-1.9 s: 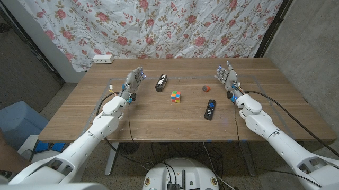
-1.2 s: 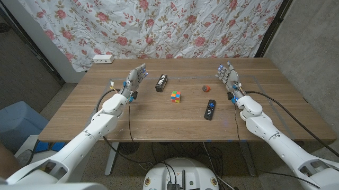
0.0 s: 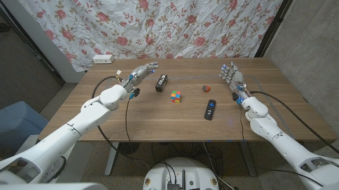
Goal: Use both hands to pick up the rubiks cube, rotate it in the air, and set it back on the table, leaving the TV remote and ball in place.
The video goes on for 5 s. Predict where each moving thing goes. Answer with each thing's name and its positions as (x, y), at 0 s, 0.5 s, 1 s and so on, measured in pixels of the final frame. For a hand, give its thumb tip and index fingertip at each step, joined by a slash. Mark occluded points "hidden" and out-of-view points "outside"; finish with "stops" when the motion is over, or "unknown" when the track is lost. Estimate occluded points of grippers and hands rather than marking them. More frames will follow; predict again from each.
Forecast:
left robot hand: (158, 66)/(157, 63) (163, 70)/(162, 64) (168, 75)/(167, 68) (172, 82)/(171, 71) (172, 86)/(173, 74) (173, 89)/(175, 76) (175, 93)/(177, 79) (176, 94)/(178, 81) (177, 96)/(178, 83) (177, 97)/(178, 85) (177, 97)/(178, 86)
right robot hand: (231, 62)/(224, 65) (234, 62)/(226, 64) (235, 62)/(227, 65) (236, 63)/(229, 65) (237, 63)/(230, 65) (238, 63)/(231, 65) stops

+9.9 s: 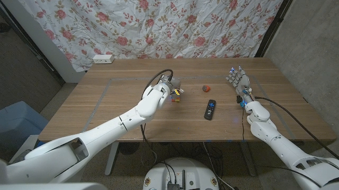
rubiks cube: (175, 96) (175, 94) (175, 93) (175, 91) (177, 88) (180, 84) (182, 81) (185, 77) (189, 75) (190, 72) (190, 70)
left robot hand: (175, 98)/(177, 91) (174, 96)/(177, 89) (174, 95)/(176, 88) (174, 93)/(176, 85) (176, 90)/(177, 82) (179, 87)/(178, 78) (181, 84)/(180, 75) (184, 80)/(182, 71) (187, 78)/(185, 69) (188, 75)/(186, 66) (188, 73)/(186, 64)
right robot hand: (239, 66)/(233, 69) (239, 65)/(232, 68) (238, 65)/(231, 67) (237, 64)/(230, 67) (235, 63)/(228, 65) (232, 62)/(227, 62) (230, 61)/(226, 58) (227, 60)/(225, 55) (226, 60)/(223, 55) (220, 59)/(221, 55) (214, 60)/(216, 55)

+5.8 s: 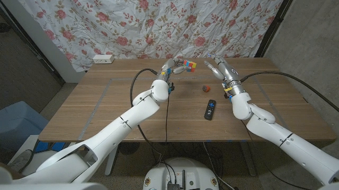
right robot hand: (204, 62)/(209, 55) (202, 63)/(205, 56) (199, 64)/(202, 58) (197, 65)/(199, 59) (196, 65)/(198, 59) (195, 66)/(197, 60) (194, 66)/(197, 60) (193, 66)/(197, 61) (193, 67)/(197, 62) stops

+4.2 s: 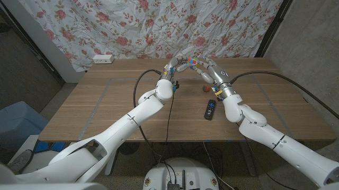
right robot hand: (193, 67)/(197, 62) (192, 69)/(196, 63) (192, 69)/(196, 64) (192, 70)/(196, 64) (193, 71)/(196, 65) (194, 70)/(197, 66) (195, 70)/(197, 66) (197, 67)/(199, 63) (200, 64)/(201, 60) (202, 61)/(203, 57) (205, 59)/(206, 55)

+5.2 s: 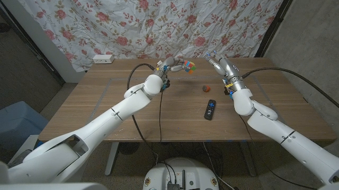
rubiks cube: (189, 66) (187, 71) (186, 75) (184, 79) (181, 83) (179, 88) (177, 92) stops
left robot hand: (186, 68)/(185, 62) (184, 71)/(184, 65) (182, 74)/(183, 68) (180, 77)/(181, 71) (178, 81)/(180, 76) (176, 86)/(179, 80) (175, 90)/(177, 84) (174, 92)/(177, 86) (173, 92)/(177, 86) (173, 92)/(178, 85) (174, 92)/(179, 82)
right robot hand: (207, 59)/(208, 55) (212, 59)/(212, 55) (218, 59)/(215, 55) (223, 59)/(219, 54) (226, 60)/(223, 56) (229, 62)/(225, 58) (230, 63)/(226, 61) (230, 64)/(226, 62) stops

